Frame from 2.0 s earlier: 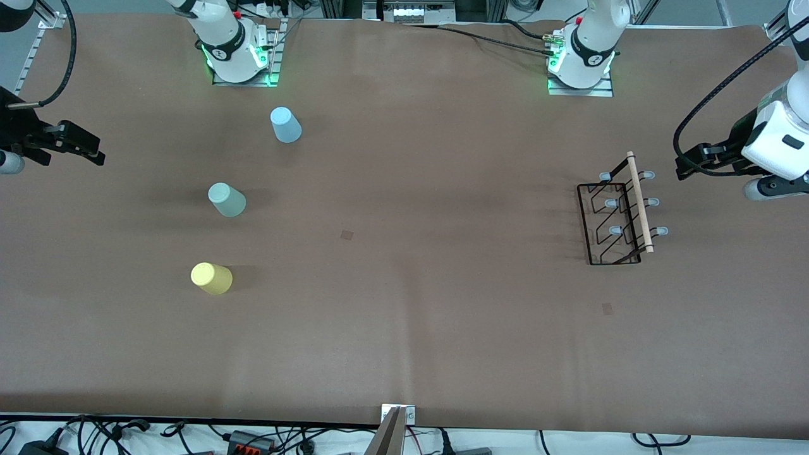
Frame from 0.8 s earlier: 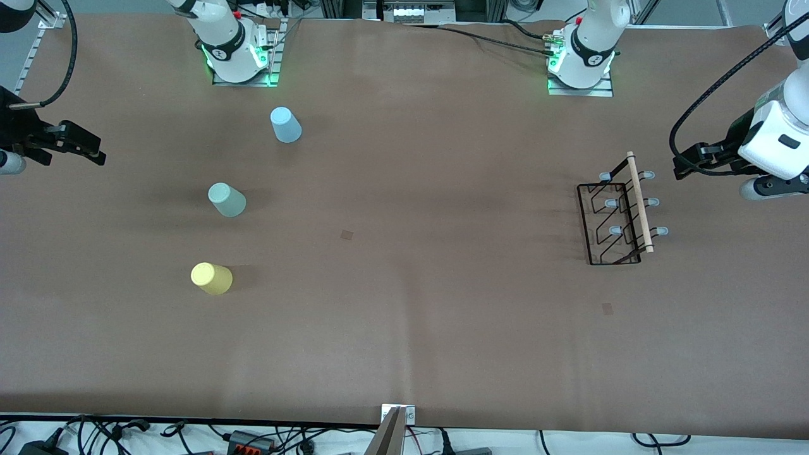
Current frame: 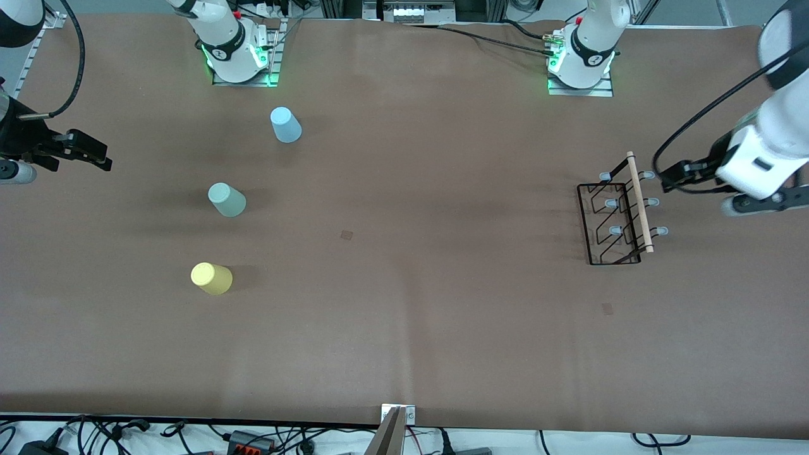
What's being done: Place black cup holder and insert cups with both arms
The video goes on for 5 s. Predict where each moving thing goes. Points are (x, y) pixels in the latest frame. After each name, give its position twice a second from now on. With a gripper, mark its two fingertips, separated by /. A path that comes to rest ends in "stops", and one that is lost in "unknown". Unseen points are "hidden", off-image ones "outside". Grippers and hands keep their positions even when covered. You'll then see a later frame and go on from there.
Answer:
black wire cup holder with wooden handle: (619, 215) (619, 215) (619, 215) (619, 215) (618, 214) (619, 214) (570, 208) (511, 199) (452, 190) (408, 185) (394, 192)
robot's left gripper: (664, 188)/(713, 181) (623, 202)/(663, 199) (626, 194)/(661, 191) (624, 192)/(650, 190) (626, 195)/(639, 194) (633, 196)/(639, 195) (592, 188)/(599, 188) (482, 161)/(488, 160) (430, 147)/(437, 147) (403, 155)/(409, 155) (390, 164)/(396, 164)
robot's right gripper: (59, 167)/(107, 167) (77, 174)/(124, 173) (129, 187)/(172, 182) (154, 196)/(194, 194) (179, 200)/(215, 200) (193, 199)/(228, 199) (199, 196)/(232, 196) (201, 195)/(234, 195) (203, 195)/(236, 195) (208, 195)/(232, 195) (204, 199)/(227, 198)

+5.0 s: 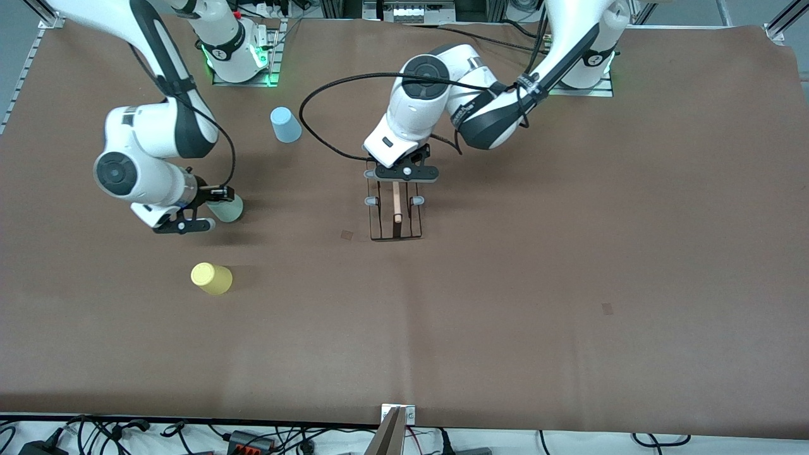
robot's left gripper: (390, 164)/(396, 164) (386, 163)/(392, 164) (384, 166)/(393, 165) (388, 182)/(421, 175) (478, 209)/(522, 202) (602, 204)/(651, 204) (632, 206)/(682, 207) (641, 205)/(691, 204) (668, 195)/(717, 188) stops
robot's right gripper: (205, 199)/(227, 198) (187, 205)/(213, 202) (200, 204)/(227, 201) (203, 204)/(230, 200) (211, 203)/(237, 198) (274, 178)/(301, 172) (319, 147)/(344, 140) (334, 143)/(358, 135) (344, 144)/(367, 137) (349, 151)/(372, 143) (352, 153)/(375, 146)

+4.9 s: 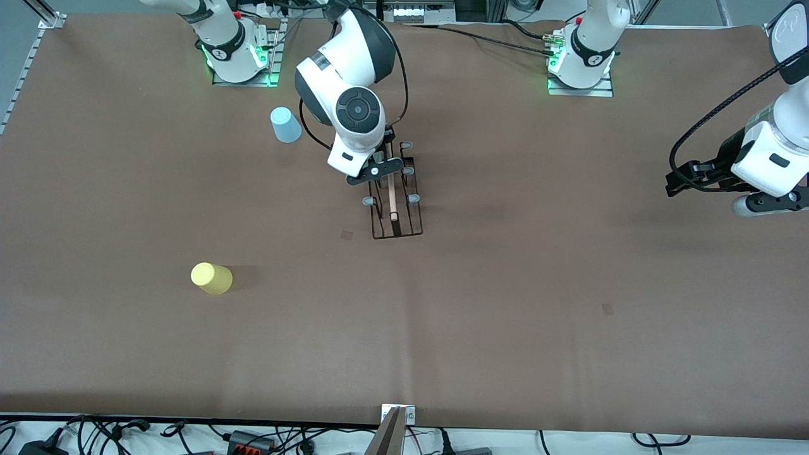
yellow cup: (211, 278) (211, 278) (211, 278) (211, 278) (211, 278) (211, 278) (211, 278) (214, 278) (247, 262) (319, 226) (354, 209)
robot's right gripper: (352, 153)/(374, 146) (345, 155)/(380, 146) (285, 187)/(324, 188) (218, 248)/(254, 257) (189, 269)/(225, 274) (181, 278)/(217, 280) (186, 278)/(221, 278) (193, 280)/(217, 279) (226, 264)/(251, 262) (301, 224)/(329, 222) (339, 204)/(366, 205)

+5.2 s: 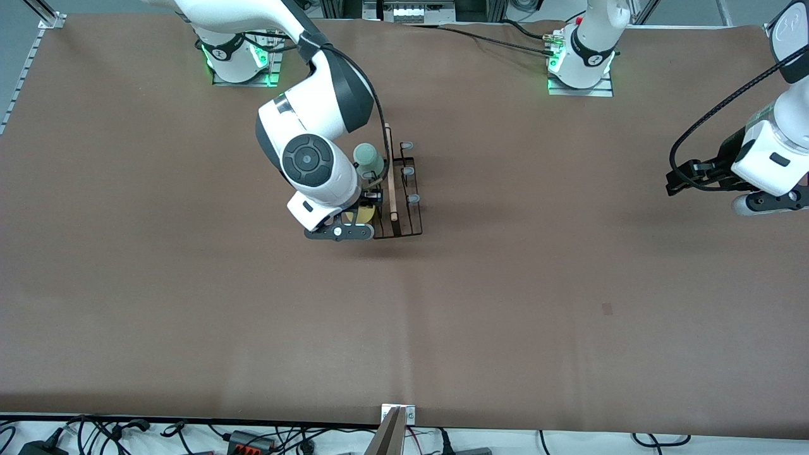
robot's right gripper: (342, 204)/(369, 204) (353, 204)/(380, 204) (355, 208)/(380, 208) (346, 211)/(382, 212) (296, 218)/(337, 223) (224, 226)/(269, 232) (152, 235)/(198, 243) (80, 232)/(125, 241) (32, 220)/(81, 226) (40, 204)/(90, 205) (48, 177)/(98, 177)

